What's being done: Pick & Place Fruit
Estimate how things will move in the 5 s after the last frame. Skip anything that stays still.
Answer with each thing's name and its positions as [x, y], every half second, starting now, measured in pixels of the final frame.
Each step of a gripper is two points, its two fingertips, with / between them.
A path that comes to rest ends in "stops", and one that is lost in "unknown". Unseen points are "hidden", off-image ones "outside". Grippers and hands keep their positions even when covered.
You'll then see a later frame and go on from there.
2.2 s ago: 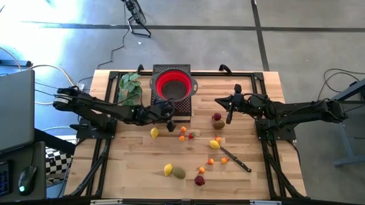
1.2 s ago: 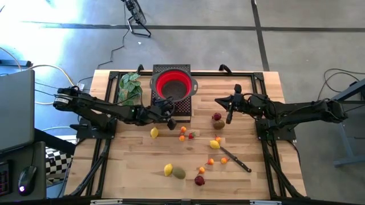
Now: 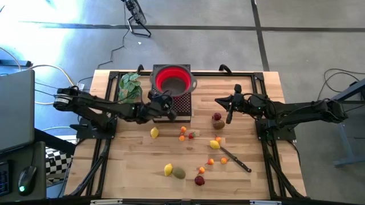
red and gray colander: [173, 81] [173, 75] stops
robot's left gripper: [174, 97]/[174, 97] [174, 91]/[174, 91] [174, 89]/[174, 89] [181, 101]/[181, 101] [177, 110]/[177, 110] [164, 107]/[164, 107] [162, 117]/[162, 117] [161, 113]/[161, 113] [156, 113]/[156, 113] stops
robot's right gripper: [215, 99]/[215, 99] [215, 99]/[215, 99] [215, 99]/[215, 99] [215, 100]/[215, 100] [215, 101]/[215, 101] [215, 103]/[215, 103] [214, 111]/[214, 111] [211, 108]/[211, 108] [212, 115]/[212, 115] [217, 118]/[217, 118] [216, 126]/[216, 125]

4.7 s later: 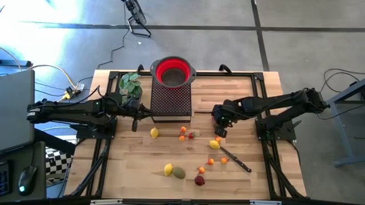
robot's right gripper: [216, 122]/[216, 122] [215, 129]/[216, 126] [210, 135]/[213, 124] [210, 139]/[213, 129] [212, 147]/[214, 136] [214, 148]/[216, 137] [212, 148]/[214, 138] [212, 146]/[214, 138] [212, 145]/[213, 139] [212, 147]/[213, 141] [212, 144]/[212, 143]

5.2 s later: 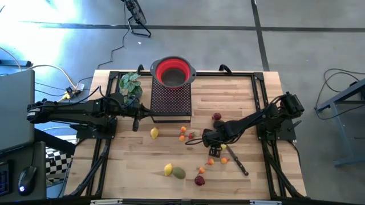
robot's right gripper: [211, 142]/[211, 141] [212, 146]/[212, 137] [217, 145]/[223, 138] [212, 143]/[220, 140] [212, 144]/[220, 142] [212, 144]/[218, 137] [214, 143]/[218, 135] [214, 144]/[218, 136] [213, 142]/[216, 135] stops

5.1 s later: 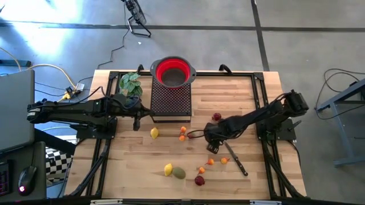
yellow lemon: hidden [203, 124] [192, 95] [191, 70] [183, 61] [175, 60] [174, 66] [173, 72] [169, 73] stops
small black camera: hidden hidden hidden hidden [195, 199] [185, 192] [182, 190] [181, 193] [193, 202] hidden hidden
robot's right gripper: [210, 142]/[213, 137] [198, 128]/[201, 122] [187, 97]/[190, 90] [188, 72]/[192, 65] [179, 64]/[183, 57] [171, 61]/[174, 55] [172, 71]/[175, 65] [170, 73]/[174, 62] [179, 69]/[181, 63] [192, 78]/[192, 78] [205, 91]/[205, 91]

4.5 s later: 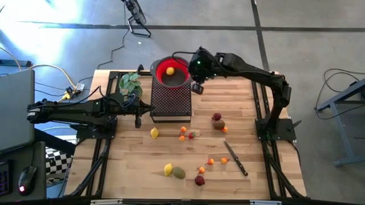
black-handled knife: [236, 158] [236, 158] [236, 158] [236, 158] [236, 158] [236, 158] [236, 158] [236, 158] [236, 158] [235, 159] [232, 152]
robot's right gripper: [192, 78]/[192, 78] [205, 91]/[205, 91] [219, 101]/[219, 101] [222, 115]/[222, 115] [229, 135]/[229, 135] [244, 160]/[244, 160] [250, 170]/[251, 169] [242, 172]/[248, 167] [242, 173]/[246, 170] [243, 171]/[244, 170] [238, 164]/[240, 163]

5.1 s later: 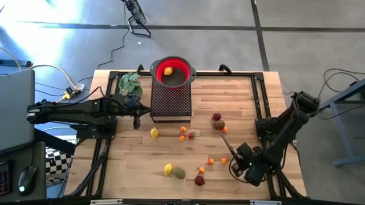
black-handled knife: [232, 150] [217, 137] [198, 116] [184, 106] [175, 101] [172, 100] [172, 99] [172, 100] stops
robot's right gripper: [237, 162]/[238, 160] [225, 148]/[226, 147] [209, 125]/[209, 123] [197, 112]/[198, 110] [188, 104]/[188, 102] [188, 100]/[188, 98] [186, 97]/[186, 95] [188, 100]/[188, 98] [189, 102]/[188, 99] [189, 101]/[188, 94] [193, 99]/[193, 99]

